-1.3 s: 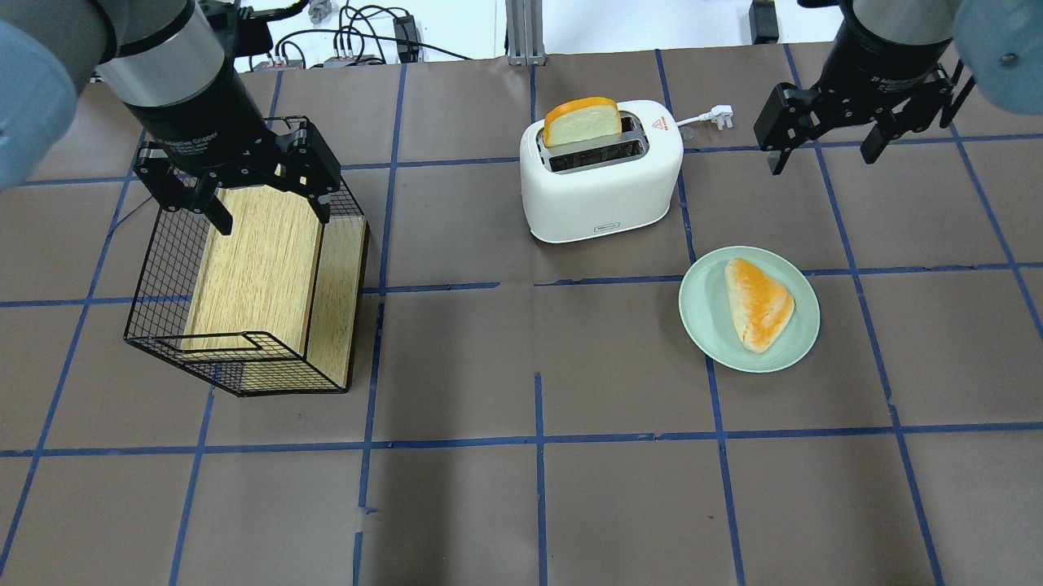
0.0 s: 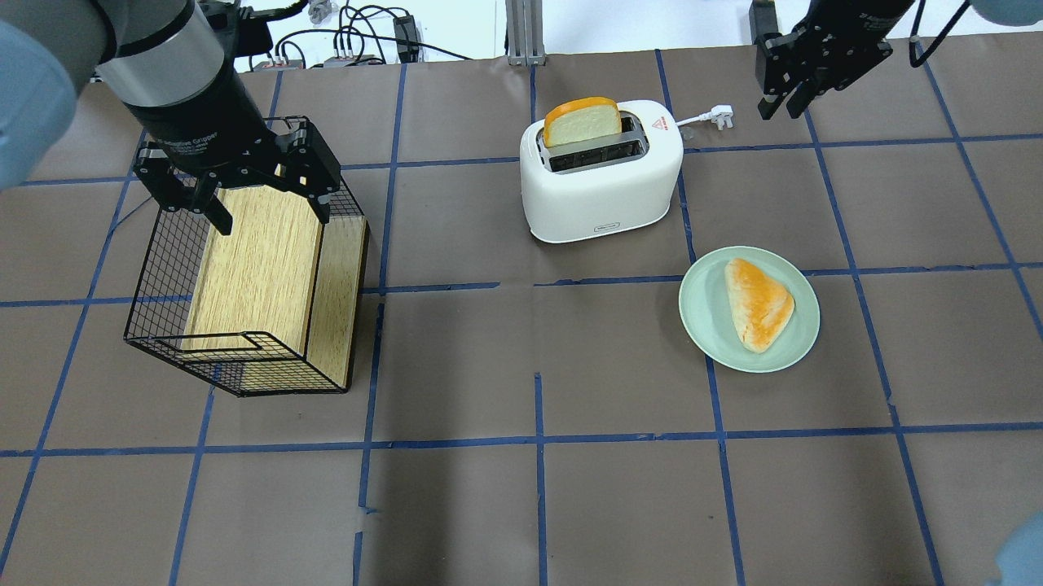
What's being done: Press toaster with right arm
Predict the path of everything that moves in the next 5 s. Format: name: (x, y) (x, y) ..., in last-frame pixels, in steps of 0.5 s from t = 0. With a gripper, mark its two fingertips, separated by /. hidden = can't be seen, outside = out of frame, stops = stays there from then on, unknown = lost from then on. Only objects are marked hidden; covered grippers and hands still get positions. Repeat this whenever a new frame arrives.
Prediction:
robot's right gripper: (761, 115)/(793, 113) (736, 94)/(737, 94) (704, 107)/(704, 107) (693, 120)/(694, 120) (691, 131)/(691, 131) (688, 141)/(688, 141) (686, 147)/(686, 147) (685, 147)/(685, 148) (720, 90)/(741, 89) (731, 64)/(795, 42) (741, 151)/(816, 129)

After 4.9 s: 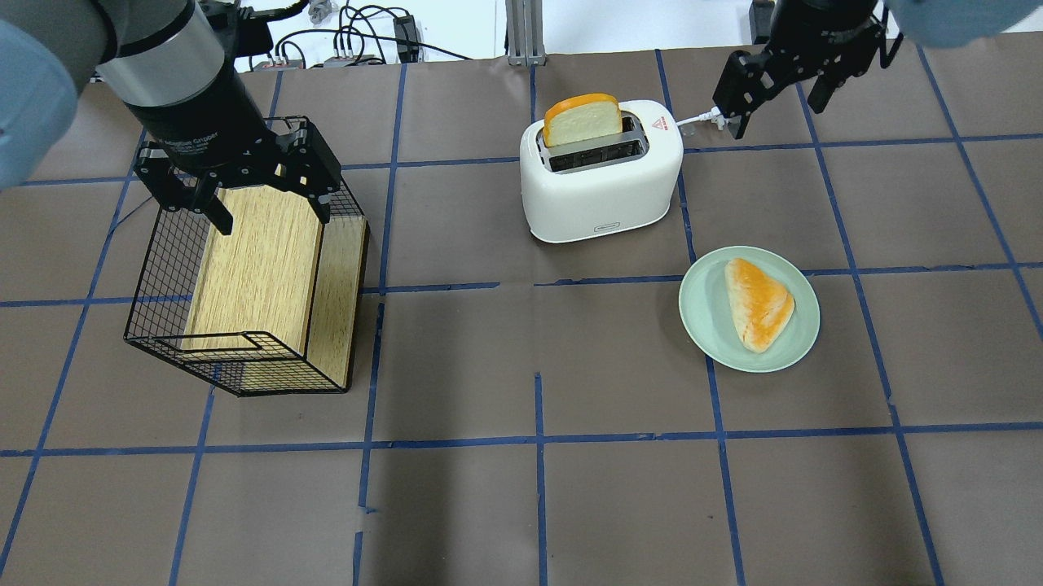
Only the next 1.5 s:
robot's right gripper: (737, 131)/(810, 109) (753, 179)/(834, 157) (758, 186)/(840, 165) (755, 182)/(839, 166)

